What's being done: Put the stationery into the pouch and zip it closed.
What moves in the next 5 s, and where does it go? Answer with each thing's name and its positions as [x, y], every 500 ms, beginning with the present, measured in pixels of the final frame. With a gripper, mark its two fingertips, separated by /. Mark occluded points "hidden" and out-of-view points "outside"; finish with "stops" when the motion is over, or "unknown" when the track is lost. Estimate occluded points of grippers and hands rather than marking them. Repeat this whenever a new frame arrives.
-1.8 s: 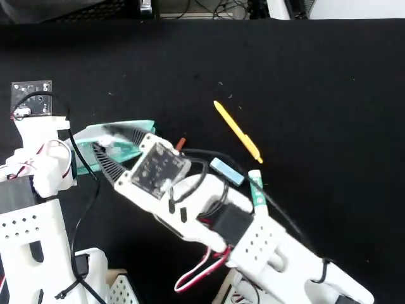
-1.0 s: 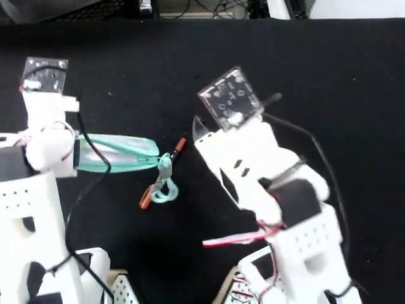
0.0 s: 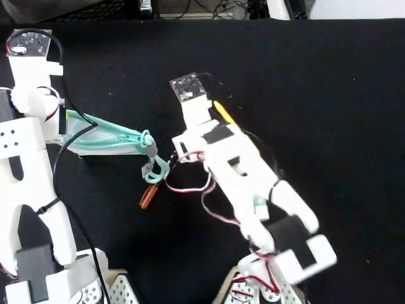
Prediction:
black marker with red-brown cap: [163, 174] [168, 177] [174, 181] [181, 191] [193, 202] [181, 185] [163, 161] [135, 141] [98, 127] [86, 127] hidden
left gripper: [61, 126]/[67, 127] [58, 125]/[64, 126] [55, 123]/[61, 124] stops
right gripper: [175, 154]/[196, 142] [176, 151]/[191, 144] [176, 149]/[186, 146] [177, 154]/[186, 152] [183, 172]/[191, 169] [169, 166]/[178, 159] [150, 155]/[160, 141] [121, 140]/[132, 124] [83, 123]/[94, 108] [72, 128]/[82, 112] [93, 139]/[113, 100]

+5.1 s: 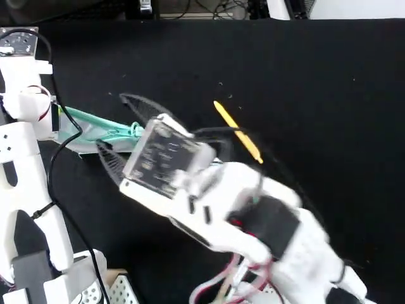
light blue eraser: [227, 172] [227, 172] [227, 172] [227, 172] hidden hidden hidden hidden [92, 129] [89, 126] [85, 122]
right gripper: [97, 141]/[120, 96] [211, 135]/[239, 122] [214, 153]/[238, 140] [216, 172]/[237, 157] [218, 174]/[230, 162] [223, 162]/[234, 152] [184, 151]/[195, 139] [134, 140]/[145, 126] [84, 129]/[95, 113] [86, 122]/[99, 103] [101, 115]/[117, 94]

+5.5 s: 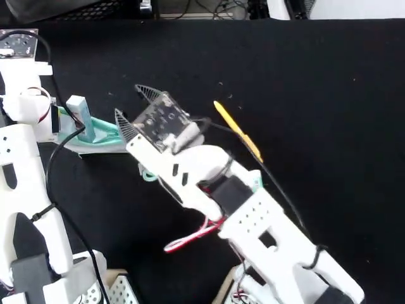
teal mesh zipper pouch: [100, 133] [105, 135] [110, 138] [116, 136] [123, 132] [125, 134] [126, 130] [127, 125] [129, 122] [131, 122] [132, 129]
light blue eraser: [81, 118] [88, 121] [95, 125] [99, 121] [104, 117] [107, 118] [106, 114] [105, 110] hidden hidden hidden
left gripper: [54, 124]/[60, 125] [61, 126]/[67, 127] [68, 129]/[74, 130] [73, 129]/[78, 130] [80, 131]/[86, 132] [83, 131]/[89, 133] [84, 127]/[90, 128] [86, 122]/[91, 123] stops
right gripper: [116, 109]/[135, 85] [128, 145]/[150, 113] [123, 159]/[145, 130] [130, 149]/[145, 132] [141, 138]/[148, 130] [140, 139]/[148, 131] [130, 123]/[139, 118] [120, 107]/[129, 104] [121, 97]/[129, 95] [128, 98]/[137, 94] [185, 97]/[225, 68]

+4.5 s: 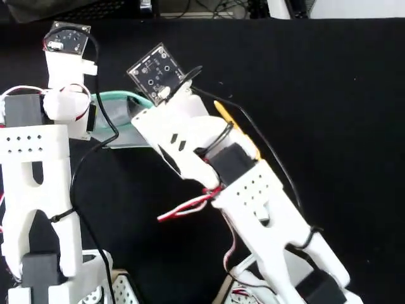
teal mesh zipper pouch: [131, 122] [132, 129] stops
yellow pen: [239, 132] [239, 132] [239, 132] [239, 132] [239, 132] [244, 133] [257, 141] [254, 192] [244, 223] [238, 221] [237, 193]
right gripper: [128, 98]/[137, 94] [185, 97]/[225, 68] [232, 122]/[256, 110] [223, 118]/[242, 107] [219, 115]/[232, 107] [226, 114]/[234, 109] [240, 120]/[247, 116] [233, 170]/[241, 165] [218, 201]/[225, 196] [212, 198]/[220, 192] [214, 174]/[222, 167]

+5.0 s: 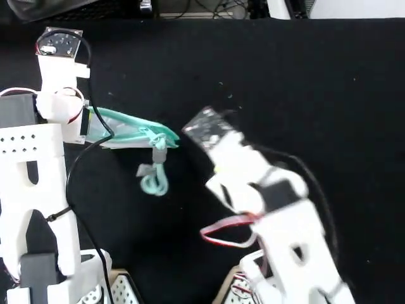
yellow pen: [237, 193] [216, 120] [184, 120] [152, 120] [123, 141] hidden hidden hidden hidden hidden hidden
right gripper: [214, 174]/[222, 167] [203, 108]/[216, 98] [177, 117]/[189, 105] [150, 126]/[162, 113] [118, 149]/[127, 135] [113, 130]/[130, 104] [150, 134]/[171, 109] [208, 161]/[231, 147] [243, 179]/[263, 171] [242, 177]/[256, 171] [232, 154]/[247, 147]

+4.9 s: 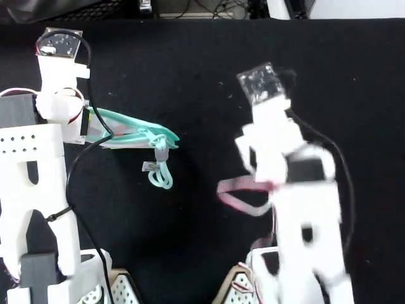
green and white glue stick: hidden hidden [115, 122] [123, 126] [115, 133] stops
right gripper: [247, 158]/[262, 152] [172, 137]/[187, 126] [96, 117]/[112, 99] [109, 130]/[126, 107] [144, 148]/[180, 103] [136, 143]/[159, 122] [154, 141]/[164, 130] [164, 143]/[172, 130] [167, 151]/[182, 132] [163, 151]/[180, 128] [159, 144]/[170, 128]

